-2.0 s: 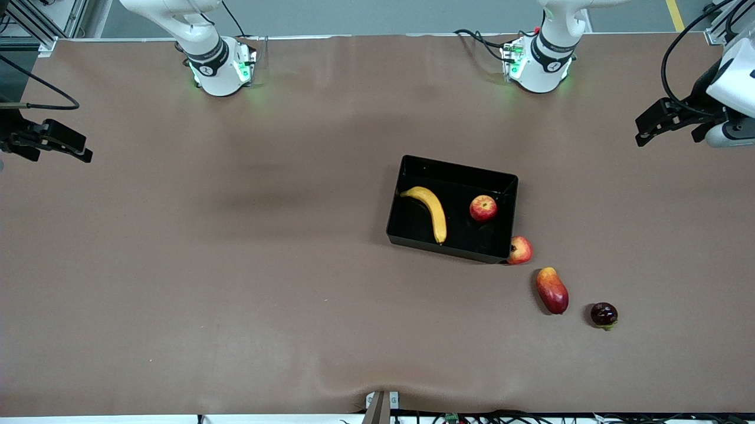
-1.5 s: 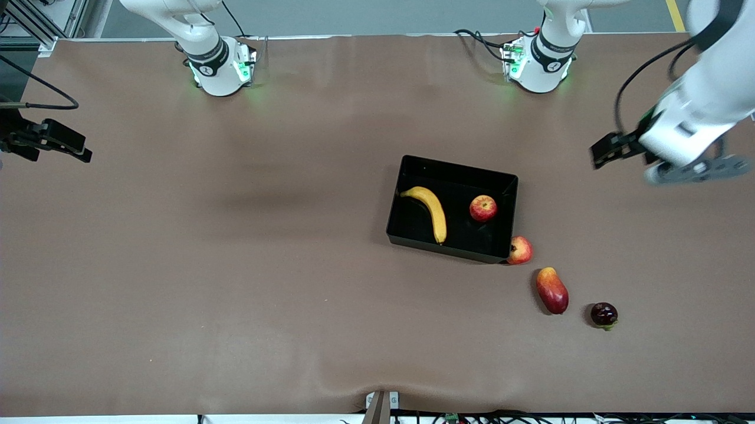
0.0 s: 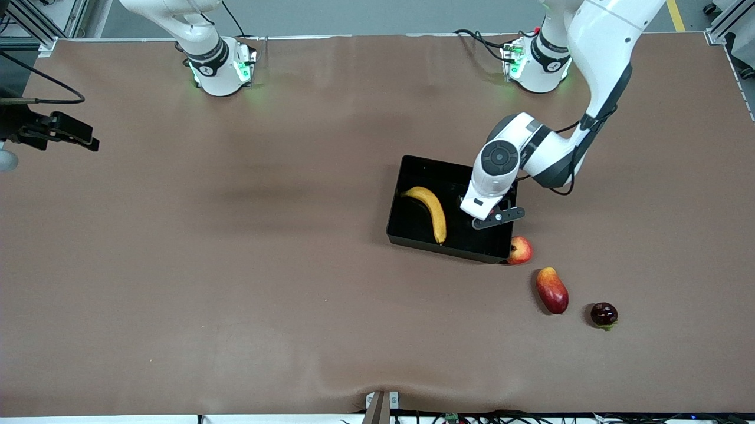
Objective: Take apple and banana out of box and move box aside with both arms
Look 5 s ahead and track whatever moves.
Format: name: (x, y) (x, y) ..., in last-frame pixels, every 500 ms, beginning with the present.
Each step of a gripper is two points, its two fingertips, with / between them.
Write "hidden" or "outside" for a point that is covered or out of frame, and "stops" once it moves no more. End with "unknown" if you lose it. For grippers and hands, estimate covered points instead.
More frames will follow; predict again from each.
red apple: hidden hidden hidden (621, 247) (626, 256) (633, 266) stops
robot's left gripper: (467, 207)/(497, 199) (472, 212)/(495, 205) (494, 220)/(521, 210) (592, 241)/(620, 233) (628, 257)/(654, 254) (625, 265)/(653, 263) (602, 251)/(639, 252) (514, 224)/(550, 221) (436, 209)/(469, 207) (422, 210)/(452, 211) (415, 207)/(438, 208)

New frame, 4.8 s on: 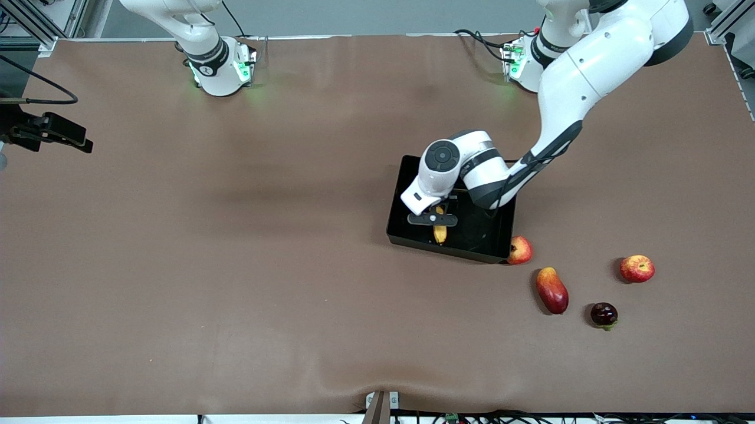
yellow banana: (432, 210) (430, 216) (460, 234) (533, 258) (591, 253) stops
black box: (452, 208) (452, 215) (452, 223) (452, 225) (452, 225) (452, 225) (455, 226) (443, 227) (374, 231) (255, 239) (180, 245)
robot's left gripper: (414, 207)/(442, 208) (421, 212)/(435, 213) (436, 229)/(450, 228) (531, 257)/(547, 255) (588, 252)/(603, 251) (588, 248)/(601, 248) (585, 256)/(608, 255) (631, 252)/(672, 247) (664, 208)/(714, 202) (656, 186)/(708, 182) (618, 181)/(668, 173)
robot's right gripper: (41, 147)/(89, 148) (82, 172)/(128, 170) (174, 195)/(215, 186) (261, 208)/(299, 201) (335, 216)/(369, 211) (375, 220)/(406, 218) (394, 226)/(410, 226) (386, 232)/(388, 232) (322, 234)/(324, 234) (188, 240)/(190, 240) (115, 244)/(117, 244)

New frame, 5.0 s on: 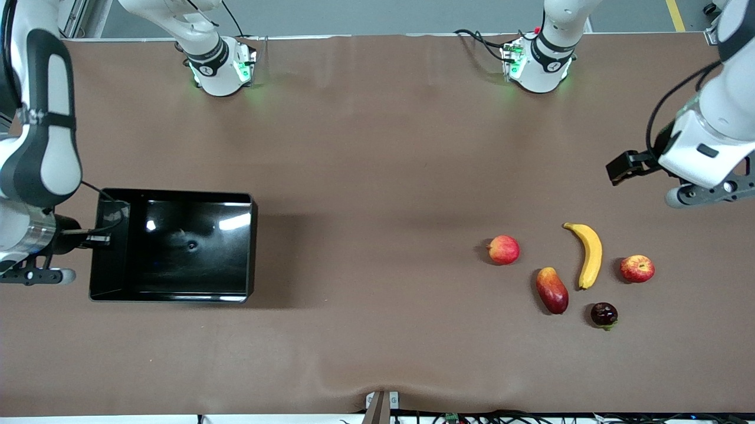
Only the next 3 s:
black box: (173, 245) (155, 260) (163, 262) stops
robot's left gripper: (615, 181)/(666, 172) (619, 165)/(670, 153) (628, 150)/(677, 143) (624, 145)/(674, 139) (629, 137)/(680, 131) (625, 135)/(676, 129) (638, 128)/(692, 124)
robot's right gripper: (112, 245)/(114, 245) (98, 261)/(100, 261) (113, 261)/(115, 261) (101, 262)/(122, 261) (84, 254)/(119, 247) (69, 207)/(111, 201) (71, 161)/(114, 158)

